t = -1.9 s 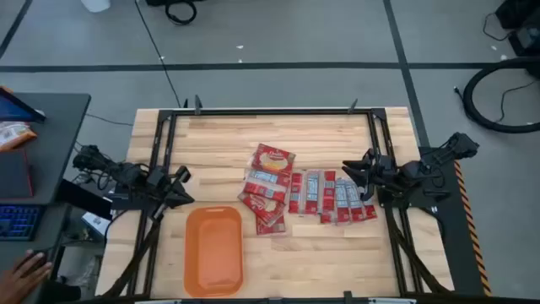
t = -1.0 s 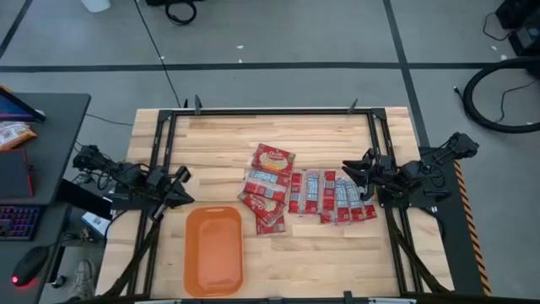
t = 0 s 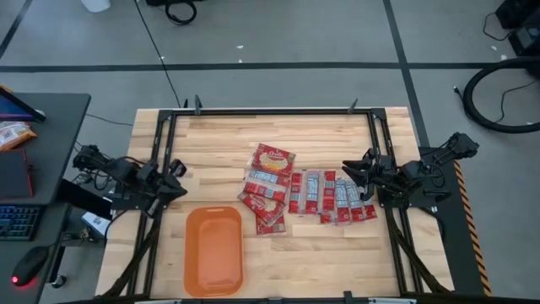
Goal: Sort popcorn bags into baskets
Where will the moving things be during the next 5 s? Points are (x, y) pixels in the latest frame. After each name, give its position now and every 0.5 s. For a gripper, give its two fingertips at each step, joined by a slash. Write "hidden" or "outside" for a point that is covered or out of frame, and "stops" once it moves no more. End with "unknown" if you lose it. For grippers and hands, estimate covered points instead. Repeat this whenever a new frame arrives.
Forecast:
robot's left gripper: (187, 192)/(187, 193) (197, 189)/(196, 189) (224, 190)/(224, 191) (248, 191)/(248, 192) (261, 187)/(260, 195) (261, 183)/(261, 195) (269, 185)/(268, 197) (269, 181)/(267, 193) (269, 190)/(266, 202) (268, 191)/(266, 198) (267, 193)/(267, 193)
robot's right gripper: (342, 166)/(343, 162) (342, 166)/(343, 162) (343, 164)/(344, 159) (344, 165)/(343, 162) (343, 172)/(342, 168) (339, 176)/(338, 171) (336, 176)/(335, 171) stops

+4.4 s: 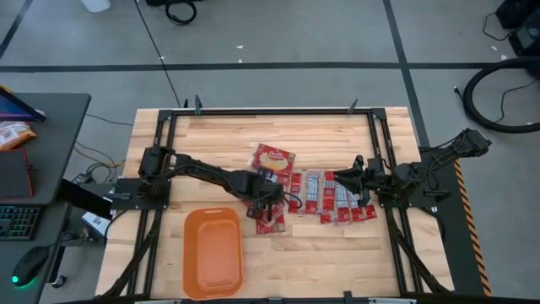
red popcorn bag with white label: (267, 186) (266, 193) (266, 200) (266, 207) (228, 238) (219, 244) (213, 252) stops
robot's left gripper: (268, 190)/(265, 199) (267, 194)/(267, 194) (270, 187)/(269, 187) (255, 220)/(255, 220) (218, 245)/(218, 245) (210, 254)/(210, 254) (208, 257)/(205, 257) (221, 248)/(216, 250) (258, 228)/(256, 233) (263, 215)/(261, 219) (265, 213)/(260, 223)
robot's right gripper: (333, 177)/(333, 173) (333, 178)/(333, 173) (333, 177)/(333, 172) (333, 177)/(333, 172) (333, 175)/(333, 170) (334, 173)/(335, 167) (334, 173)/(334, 168) (334, 173)/(334, 168) (331, 178)/(331, 173) (325, 181)/(325, 176) (320, 185)/(320, 180)

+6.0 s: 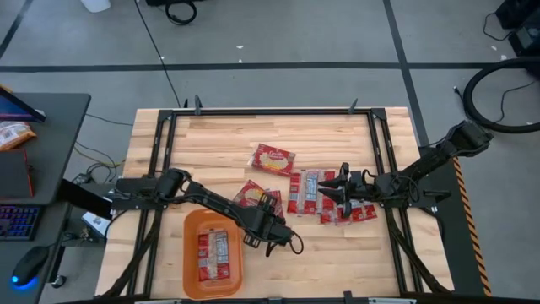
red popcorn bag: (257, 203) (257, 201) (260, 201) (258, 214) (237, 231) (213, 243) (215, 251) (217, 258) (219, 263) stops
robot's left gripper: (266, 210)/(262, 222) (265, 214)/(264, 218) (265, 212)/(265, 212) (269, 223)/(269, 223) (230, 256)/(230, 256) (208, 257)/(206, 261) (234, 231)/(231, 238) (259, 199)/(258, 207) (268, 198)/(264, 208) (275, 201)/(270, 211) (280, 172)/(279, 182)

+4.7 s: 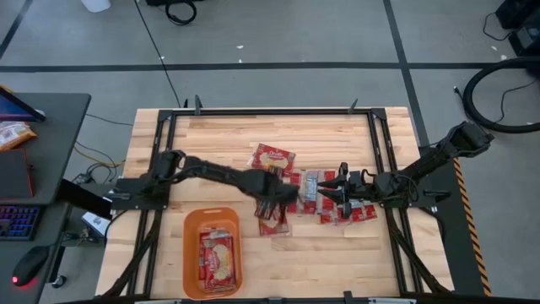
red popcorn bag: (273, 160) (273, 160) (273, 160) (273, 159) (273, 157) hidden hidden hidden hidden hidden (225, 240)
robot's left gripper: (277, 188)/(274, 198) (282, 169)/(281, 179) (284, 164)/(284, 174) (281, 166)/(280, 176) (279, 170)/(279, 171) (283, 176)/(283, 176) (273, 191)/(273, 191) (261, 217)/(261, 217) (238, 240)/(238, 240) (226, 239)/(226, 240) (227, 245)/(227, 246)

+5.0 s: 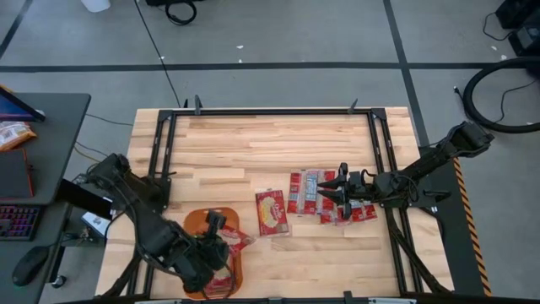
red popcorn bag: (225, 240) (221, 245) stops
red popcorn bag: (272, 212) (272, 212) (272, 212) (272, 212) (272, 212) (272, 212) (272, 212) (272, 212) (271, 211) (268, 212) (258, 216)
robot's left gripper: (227, 245)/(227, 246) (222, 250)/(221, 250) (211, 255)/(209, 259) (235, 243)/(233, 249) (253, 236)/(251, 242) (274, 229)/(274, 234) (284, 228)/(283, 242) (284, 223)/(282, 237) (281, 224)/(279, 230) (276, 230)/(275, 230) (269, 221)/(269, 221)

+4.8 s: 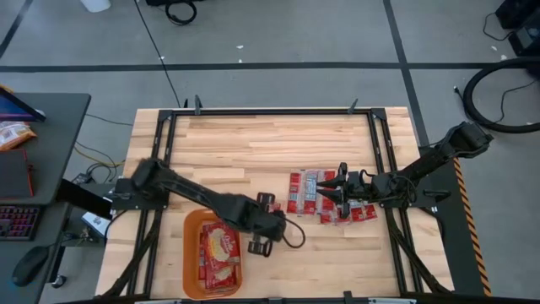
red popcorn bag: (265, 215) (247, 218) (228, 221) (219, 228) (219, 236) (220, 241) stops
robot's left gripper: (272, 226)/(272, 226) (258, 219)/(258, 219) (234, 217)/(234, 217) (215, 219)/(215, 219) (213, 229)/(213, 231) (241, 218)/(241, 226) (267, 205)/(267, 214) (288, 198)/(287, 211) (302, 206)/(301, 220) (302, 204)/(300, 218) (300, 205)/(299, 211)

